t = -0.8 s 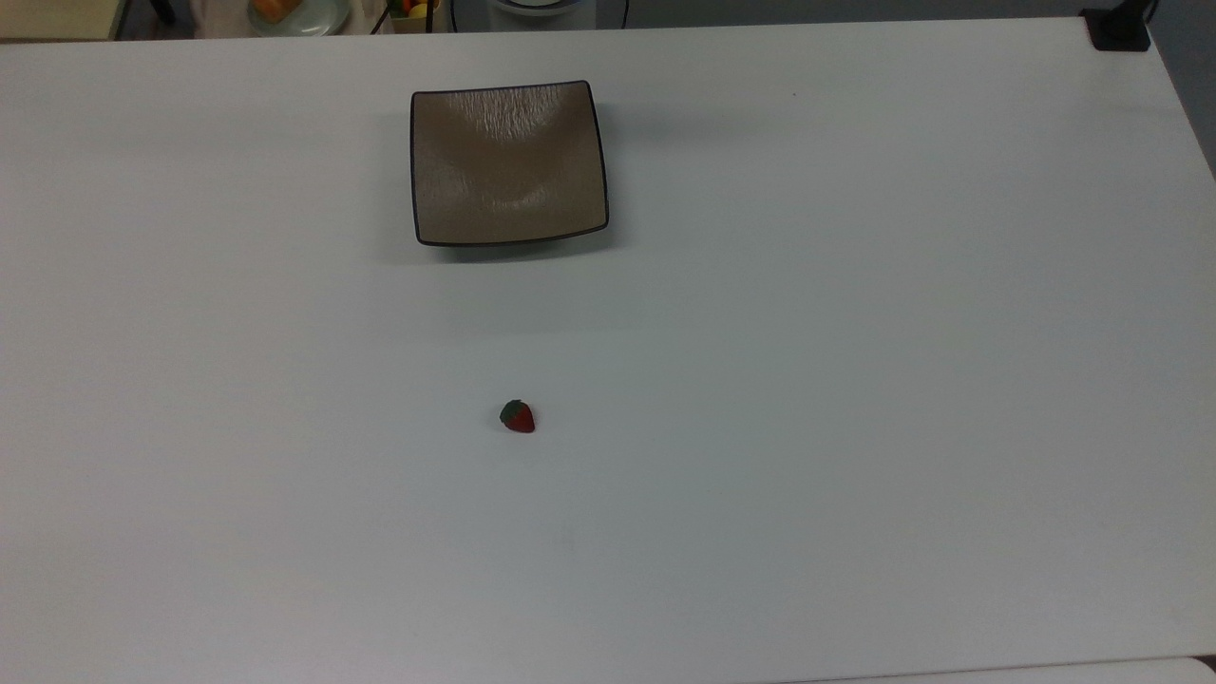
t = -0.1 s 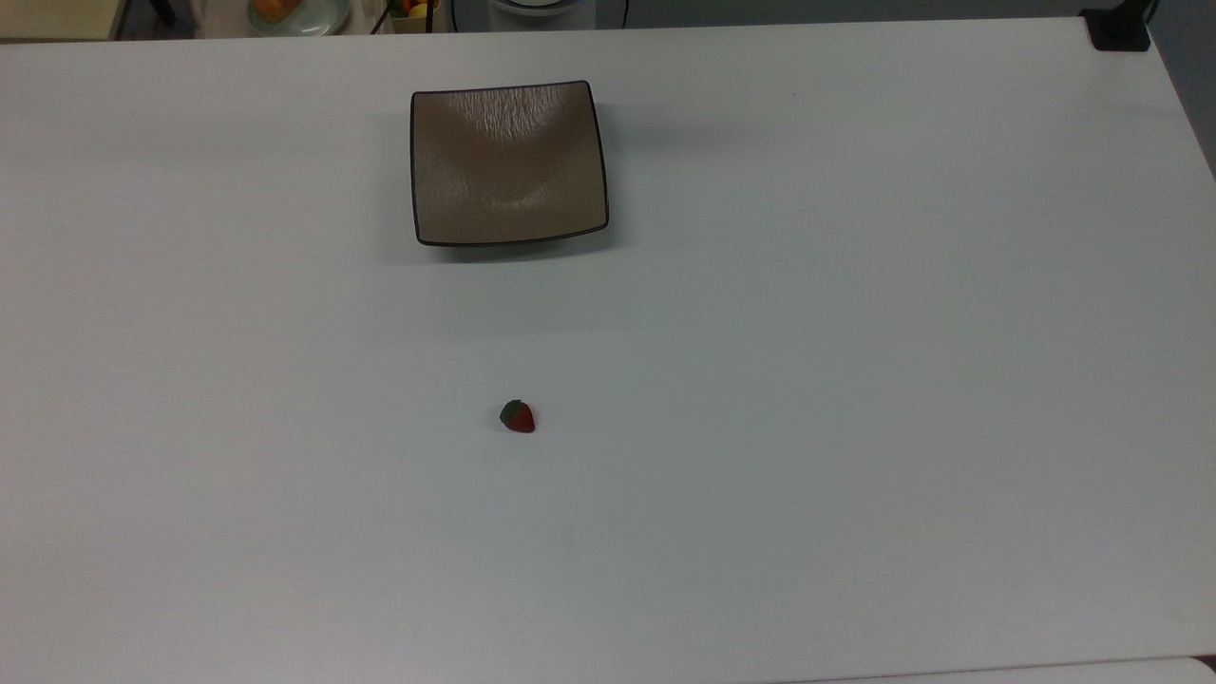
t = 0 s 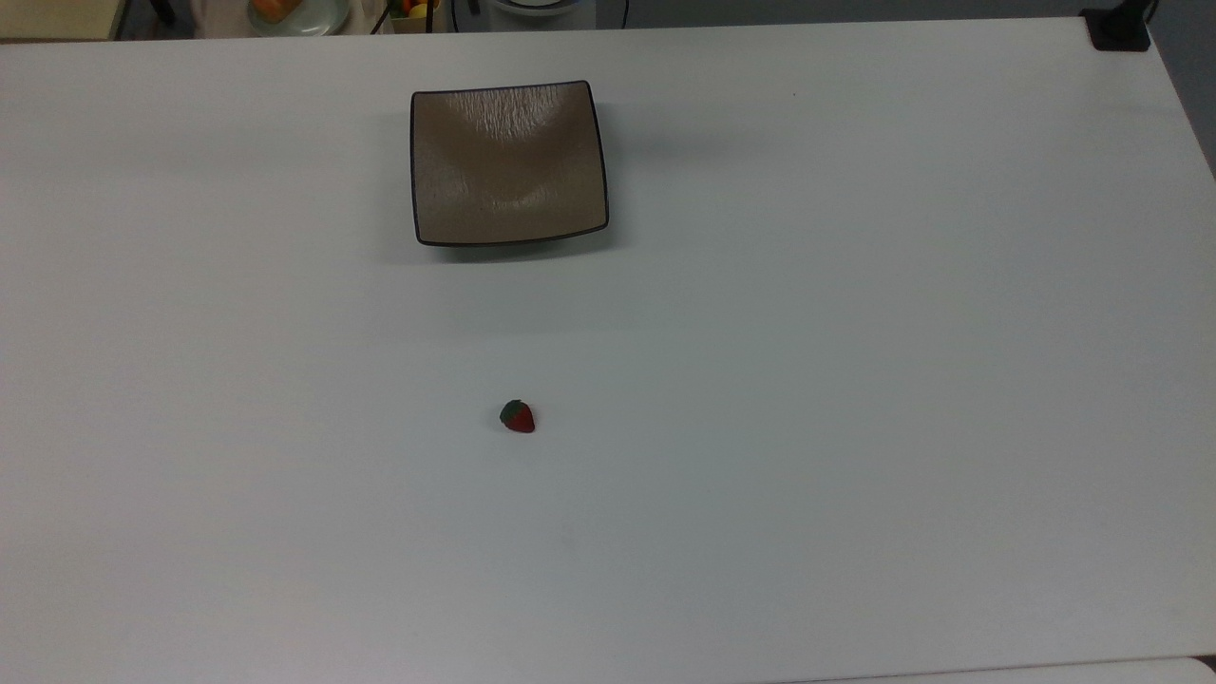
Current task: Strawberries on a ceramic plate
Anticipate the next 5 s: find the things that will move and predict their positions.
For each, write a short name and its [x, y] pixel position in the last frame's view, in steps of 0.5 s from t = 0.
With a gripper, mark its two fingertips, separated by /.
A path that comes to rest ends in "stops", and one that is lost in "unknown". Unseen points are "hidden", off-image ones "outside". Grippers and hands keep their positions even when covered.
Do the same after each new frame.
red strawberry: [517, 416] [517, 416] [517, 416] [517, 416] [517, 416] [517, 416] [517, 416] [519, 416] [518, 396] [509, 307] [496, 167]
gripper: [477, 8]/outside [457, 122]/[561, 112] [427, 249]/[526, 245] [448, 345]/[540, 341] [463, 400]/[551, 396] [473, 422]/[559, 417] [485, 424]/[549, 420] [505, 426]/[535, 424] [504, 423]/[534, 420] [493, 319]/[526, 316] [476, 169]/[512, 166]

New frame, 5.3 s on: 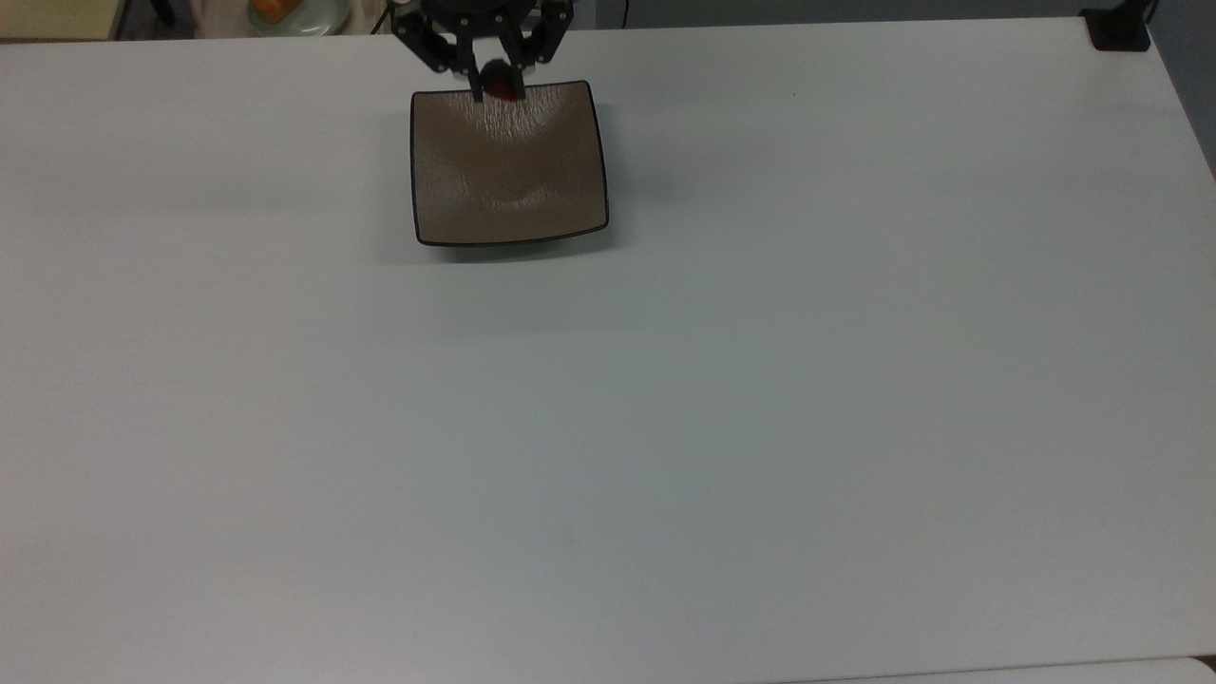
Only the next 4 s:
red strawberry: [498, 80] [511, 61] [515, 118] [517, 160] [518, 173] [528, 182] stops
gripper: [480, 91]/[515, 88] [494, 77]/[525, 74] [501, 135]/[530, 133] [503, 175]/[530, 173] [503, 184]/[531, 182] [477, 179]/[553, 175] [441, 66]/[541, 68] outside [488, 2]/outside

